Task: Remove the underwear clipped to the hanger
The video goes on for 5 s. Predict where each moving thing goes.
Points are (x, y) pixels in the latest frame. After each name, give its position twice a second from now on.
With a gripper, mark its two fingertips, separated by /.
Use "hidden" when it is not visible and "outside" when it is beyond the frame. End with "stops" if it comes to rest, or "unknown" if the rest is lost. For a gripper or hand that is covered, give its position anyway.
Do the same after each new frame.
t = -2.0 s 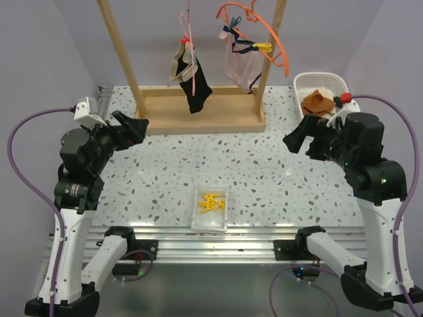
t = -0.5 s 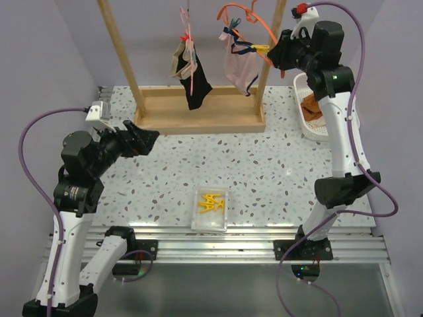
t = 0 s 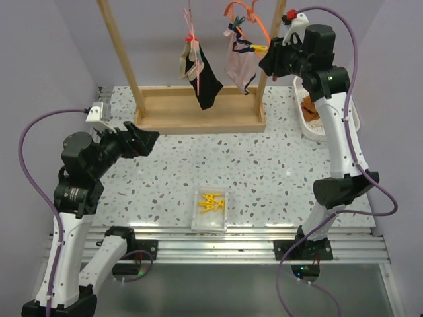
orange plastic hanger: (251, 31) (245, 29) (247, 28) (252, 36) (252, 37) (250, 31) (249, 28) (259, 62) (235, 152) (210, 170) (207, 168)
pink underwear with navy trim: (241, 61) (235, 59) (239, 59) (240, 70) (239, 71) (236, 63) (235, 59) (246, 93) (241, 181) (215, 192) (206, 193)
yellow clothespin: (259, 49) (253, 47) (256, 45) (259, 55) (259, 56) (256, 51) (256, 49) (269, 86) (254, 168) (231, 180) (228, 178)
teal clothespin: (238, 22) (231, 20) (233, 19) (236, 29) (235, 29) (232, 21) (229, 16) (238, 55) (210, 160) (177, 193) (171, 193)
clear plastic tray of yellow clothespins: (210, 209) (210, 209) (210, 209) (210, 209) (210, 209) (210, 209) (210, 209) (210, 209) (210, 209) (198, 215) (190, 219)
robot's left gripper: (136, 132)/(157, 132) (133, 133)/(156, 132) (128, 124)/(152, 123) (129, 122)/(152, 122) (134, 121)/(157, 121) (135, 120)/(158, 121) (137, 119)/(160, 120) (148, 110)/(169, 115) (185, 117)/(192, 134) (186, 123)/(190, 146) (184, 120)/(191, 141)
robot's right gripper: (260, 63)/(268, 62) (258, 61)/(262, 60) (264, 52)/(267, 51) (262, 63)/(265, 63) (262, 60)/(265, 60) (263, 51)/(266, 51) (264, 51)/(267, 51) (281, 91)/(284, 91) (268, 164)/(270, 162) (250, 169)/(250, 167) (249, 166)/(249, 164)

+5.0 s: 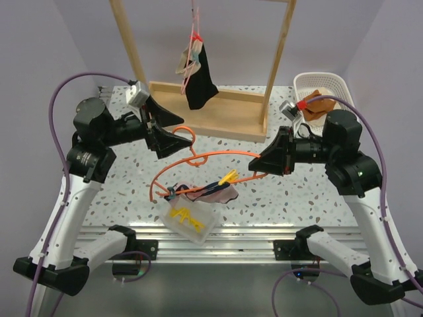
orange plastic hanger: (207, 168) (213, 157) (224, 134) (215, 142) (205, 157) (211, 153) (207, 154) (205, 153) (203, 143) (200, 129) (198, 120)
pink underwear with navy trim: (206, 193) (211, 183) (223, 163) (215, 177) (206, 196) (214, 192) (210, 192) (207, 189) (205, 177) (203, 163) (203, 153)
yellow clothespin: (228, 178) (230, 167) (241, 147) (235, 151) (228, 163) (233, 162) (228, 161) (226, 160) (223, 147) (219, 129) (217, 117)
teal clothespin: (171, 193) (179, 179) (195, 150) (182, 161) (169, 182) (178, 177) (174, 179) (171, 179) (172, 171) (174, 161) (177, 155)
clear plastic tray of yellow clothespins: (190, 219) (195, 214) stops
robot's left gripper: (184, 120)/(191, 141) (184, 121)/(194, 137) (172, 109)/(189, 123) (172, 93)/(188, 112) (192, 116)/(191, 141) (171, 100)/(186, 121) (187, 118)/(189, 146) (194, 132)/(189, 149) (193, 137)/(193, 137) (191, 112)/(191, 112) (192, 101)/(192, 101)
robot's right gripper: (249, 166)/(249, 164) (245, 156)/(246, 154) (258, 137)/(260, 135) (249, 142)/(250, 140) (248, 149)/(248, 147) (251, 147)/(252, 145) (247, 146)/(247, 144) (245, 142)/(246, 140) (245, 144)/(245, 142) (246, 124)/(263, 115) (239, 133)/(260, 126)

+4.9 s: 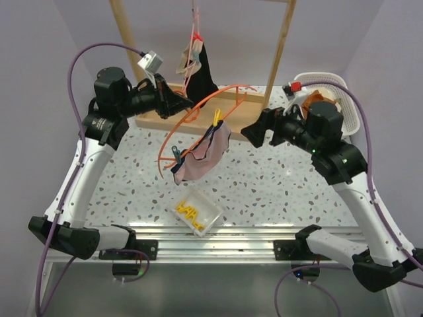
orange plastic hanger: (198, 120) (200, 121) (196, 127) (203, 170) (202, 183) (205, 189) (208, 187) (209, 184) stops
pink underwear with navy trim: (202, 153) (206, 156) (201, 161) (200, 196) (198, 211) (200, 217) (202, 216) (204, 215) (204, 214) (204, 214) (204, 220)
yellow clothespin: (217, 117) (219, 118) (214, 124) (220, 175) (218, 192) (221, 199) (223, 199) (224, 195) (224, 196) (224, 196) (223, 190)
teal clothespin: (176, 155) (179, 156) (171, 161) (165, 191) (163, 198) (166, 203) (169, 201) (170, 199) stops
robot's left gripper: (192, 101)/(192, 102) (195, 102)/(195, 102) (186, 101)/(186, 102) (191, 152)/(191, 152) (188, 167)/(188, 167) (192, 172)/(192, 172) (195, 169)/(195, 170) (198, 166)/(197, 166) stops
robot's right gripper: (243, 130)/(263, 122) (230, 127)/(243, 124) (270, 124)/(290, 131) (295, 112)/(322, 123) (233, 148)/(250, 157) (225, 171)/(237, 182) (227, 191)/(239, 202) (220, 185)/(225, 192) (224, 193)/(230, 200) (224, 193)/(229, 198) (224, 191)/(225, 192)

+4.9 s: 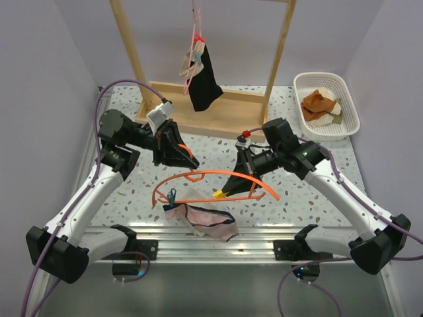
orange plastic hanger: (210, 183) (211, 178) (212, 153) (202, 98) (173, 98) (161, 113) (159, 132) (158, 137) (157, 138) stops
pink underwear with navy trim: (204, 220) (199, 219) (191, 202) (197, 154) (170, 157) (165, 165) (166, 178) (168, 181) (169, 183) (169, 183) (167, 179)
yellow clothespin: (221, 193) (237, 163) (250, 150) (237, 163) (209, 195) (205, 210) stops
teal clothespin: (172, 197) (172, 193) (175, 172) (176, 132) (162, 135) (155, 147) (157, 164) (160, 168) (161, 167) (161, 167) (158, 165)
robot's left gripper: (198, 164)/(198, 165) (198, 164)/(197, 164) (196, 135)/(196, 135) (188, 68)/(188, 68) (159, 81)/(159, 81) (149, 89)/(149, 89) (149, 111)/(149, 111) (145, 115)/(145, 114) (144, 115)/(144, 115) (143, 115)/(144, 115) (141, 115)/(141, 115)
robot's right gripper: (225, 192)/(225, 193) (236, 165)/(237, 166) (251, 148)/(253, 149) (243, 158)/(245, 158) (209, 196)/(211, 195) (193, 203)/(205, 198) (173, 182)/(192, 176) (160, 171)/(181, 167) (152, 168)/(175, 165) (162, 167)/(185, 164) (178, 165)/(201, 163)

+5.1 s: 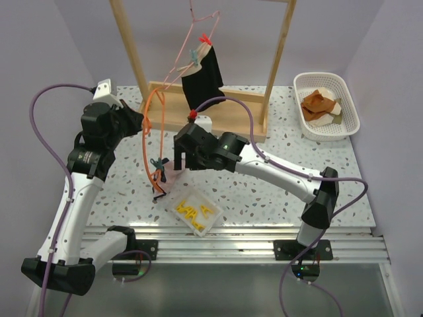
orange plastic hanger: (154, 137) (155, 139) (155, 140) (155, 140) (155, 140) (157, 138) (157, 137) (158, 140) (160, 141) (158, 144) (157, 147)
pink underwear with navy trim: (167, 178) (169, 179) (169, 179) (169, 180) (169, 180) (170, 180) (168, 177) (168, 175) (169, 170) (166, 166) (168, 166)
teal clothespin: (158, 164) (157, 168) (158, 168) (159, 169) (160, 170) (167, 168) (166, 163) (164, 159) (168, 154) stops
robot's left gripper: (141, 115)/(141, 115) (142, 119)/(142, 118) (143, 119)/(143, 119) (143, 119)/(144, 119) (144, 119)/(144, 118) (144, 119)/(145, 119) (143, 118)/(143, 118) (146, 119)/(146, 119) stops
robot's right gripper: (177, 164)/(199, 163) (151, 159)/(175, 159) (151, 160)/(174, 159) (148, 164)/(168, 163) (149, 169)/(168, 167) (157, 166)/(168, 165) (171, 160)/(172, 160) (168, 159)/(169, 159) (175, 151)/(176, 151) (174, 157)/(185, 160) (169, 150)/(185, 154)

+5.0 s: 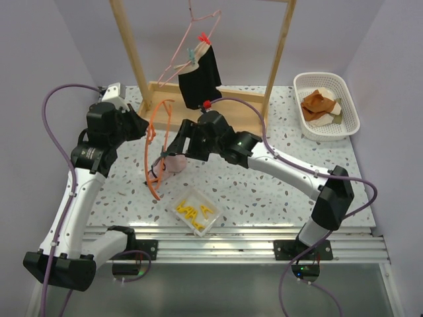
orange plastic hanger: (157, 147) (157, 147) (158, 147) (160, 147) (156, 154) (156, 166) (164, 180) (177, 193) (188, 206) (192, 208) (196, 211)
pink underwear with navy trim: (168, 166) (168, 166) (169, 169) (168, 176) stops
teal clothespin: (167, 155) (167, 155) (164, 156) (170, 156) (190, 179) (206, 212) (202, 215) stops
robot's left gripper: (146, 122)/(147, 122) (147, 123)/(148, 123) (148, 123)/(148, 123) (147, 123)/(147, 123) (145, 128)/(145, 128) (146, 142)/(146, 142) (155, 155)/(156, 155) (180, 172)/(180, 172) (188, 182)/(189, 182) (191, 181)/(191, 182) (193, 171)/(195, 174)
robot's right gripper: (169, 150)/(185, 154) (159, 147)/(178, 150) (168, 153)/(171, 154) (174, 154)/(175, 154) (194, 167)/(195, 167) (209, 209)/(209, 209) (189, 205)/(208, 195) (246, 145)/(270, 139) (243, 185)/(254, 178) (240, 192)/(244, 189) (240, 198)/(240, 197)

